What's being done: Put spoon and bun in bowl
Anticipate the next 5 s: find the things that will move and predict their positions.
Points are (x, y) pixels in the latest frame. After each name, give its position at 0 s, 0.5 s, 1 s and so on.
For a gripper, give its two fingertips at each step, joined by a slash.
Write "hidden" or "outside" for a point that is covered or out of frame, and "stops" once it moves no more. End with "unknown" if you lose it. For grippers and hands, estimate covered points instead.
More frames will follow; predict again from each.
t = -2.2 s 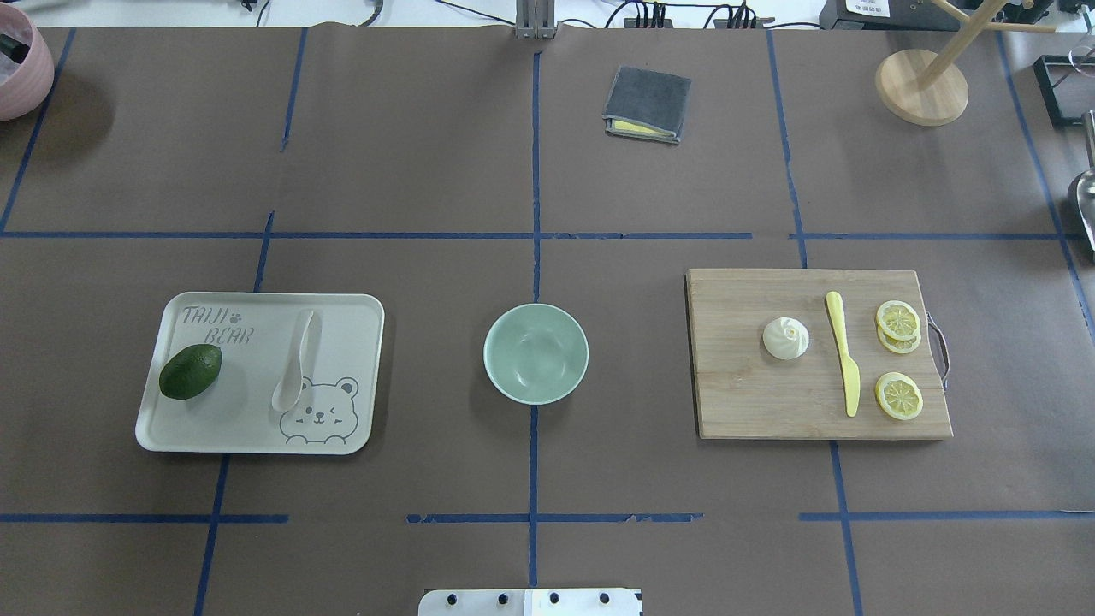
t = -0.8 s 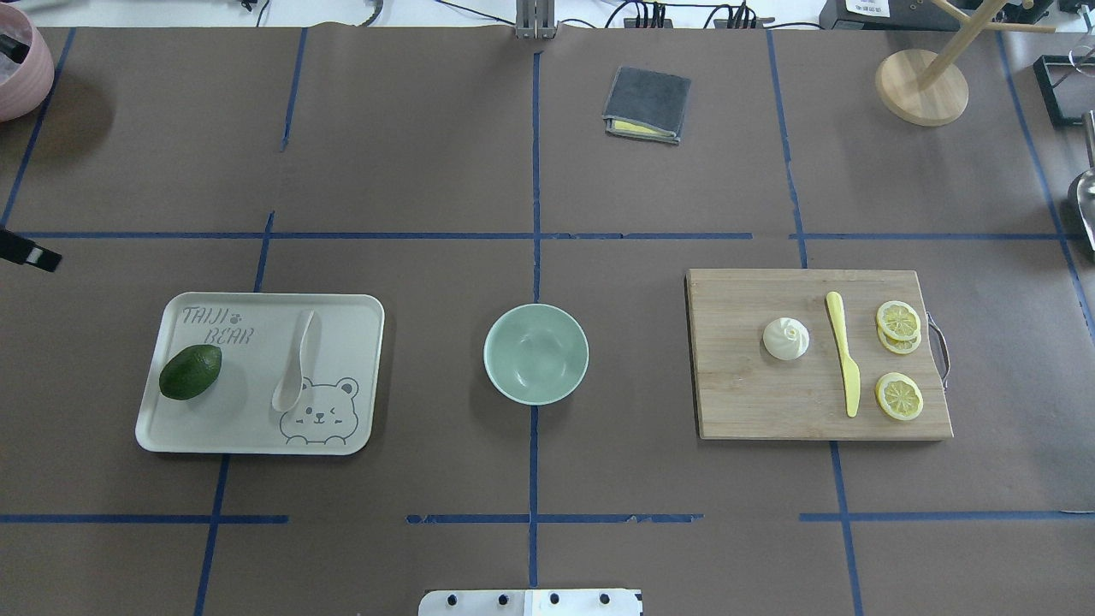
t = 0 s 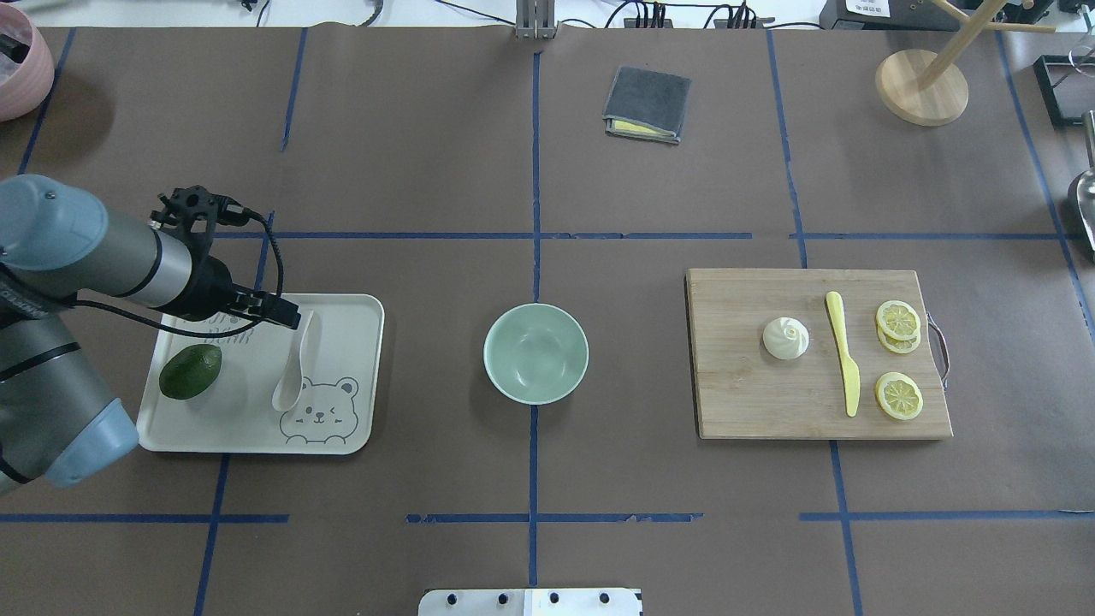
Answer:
white soup spoon: (296, 364) (296, 364) (296, 364) (296, 364) (296, 364) (297, 365) (329, 360) (442, 336) (479, 334) (509, 335) (534, 335)
robot's left gripper: (239, 309)/(293, 321) (274, 306)/(329, 318) (276, 313)/(324, 324) (280, 317)/(320, 326) (282, 323)/(319, 332) (293, 331)/(316, 336) (322, 334)/(333, 336) (433, 293)/(445, 293) (524, 292)/(537, 292) (534, 308)/(554, 308) (478, 276)/(532, 280)
robot's right gripper: outside outside outside outside outside outside outside outside outside outside (1039, 232)/(1089, 224)

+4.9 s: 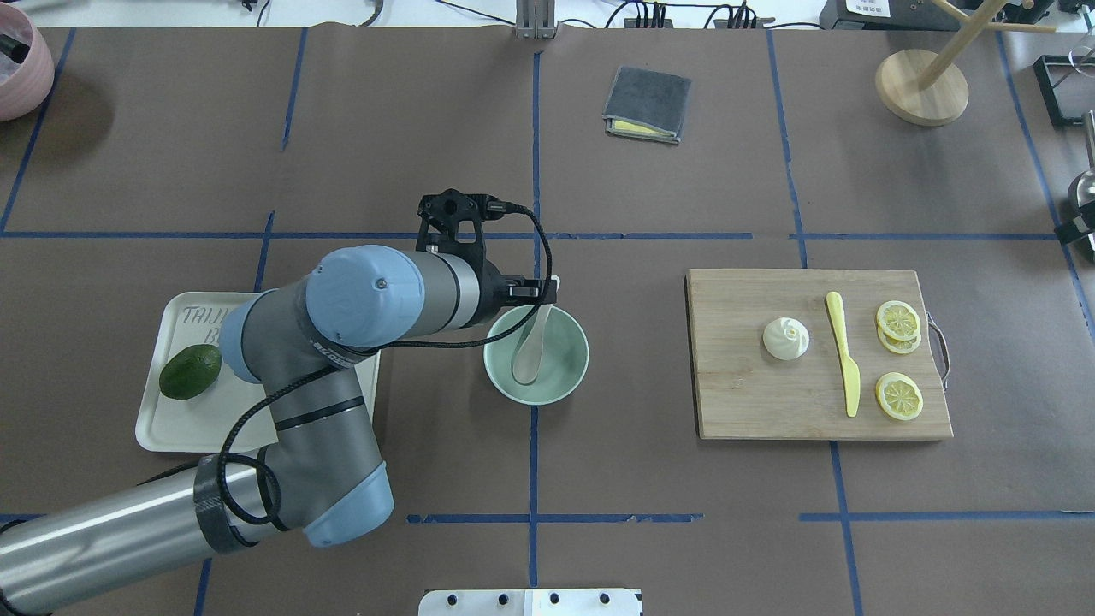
white steamed bun: (785, 337) (785, 337) (785, 337) (785, 337) (786, 338) (787, 339) (755, 324) (691, 316) (596, 319) (545, 338) (541, 365)
robot's left gripper: (493, 287)/(545, 290) (400, 238)/(450, 251) (381, 230)/(432, 244) (381, 229)/(432, 243) (381, 228)/(432, 242) (381, 227)/(432, 241) (383, 225)/(435, 239) (363, 208)/(416, 221) (325, 193)/(378, 205) stops
robot's right gripper: (1061, 238)/outside (902, 241)/(958, 238) (776, 296)/(836, 299) (751, 327)/(810, 328) (756, 332)/(812, 334) (766, 336)/(803, 337) (756, 332)/(791, 333) (659, 288)/(695, 296) (562, 294)/(595, 305) (530, 328)/(563, 340) (523, 337)/(560, 350)

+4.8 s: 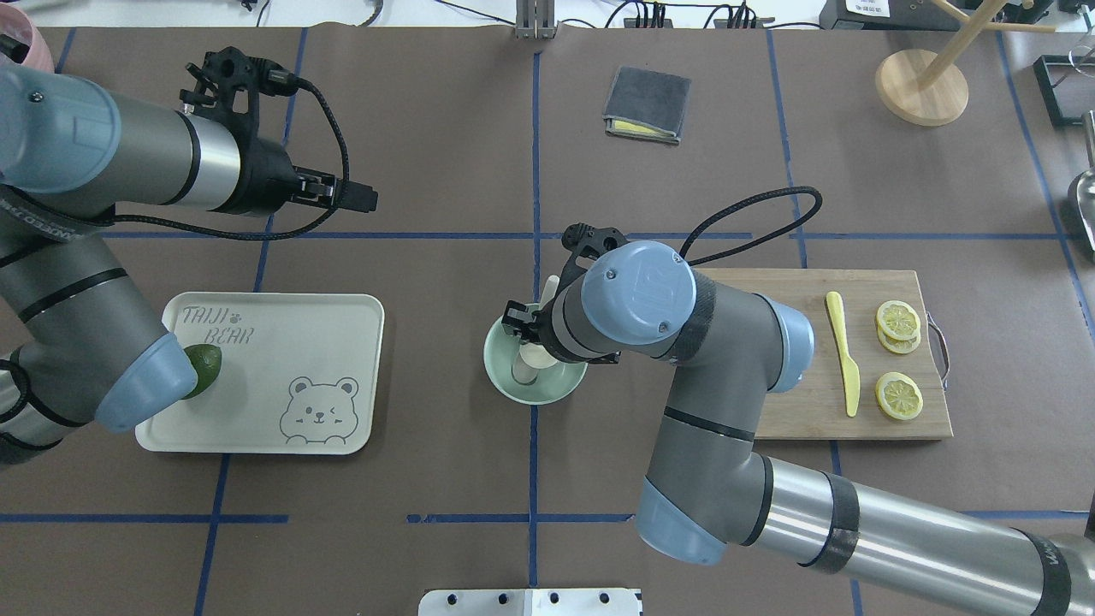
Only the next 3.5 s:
white steamed bun: (539, 349) (544, 378) stops
robot's left gripper: (319, 188)/(374, 201) (315, 191)/(370, 203) (253, 195)/(307, 216) (48, 131)/(106, 168) outside outside outside outside
robot's right gripper: (525, 338)/(560, 350) (510, 333)/(573, 355) (584, 289)/(647, 313) (812, 202)/(877, 215) (997, 176)/(1068, 172) outside outside outside

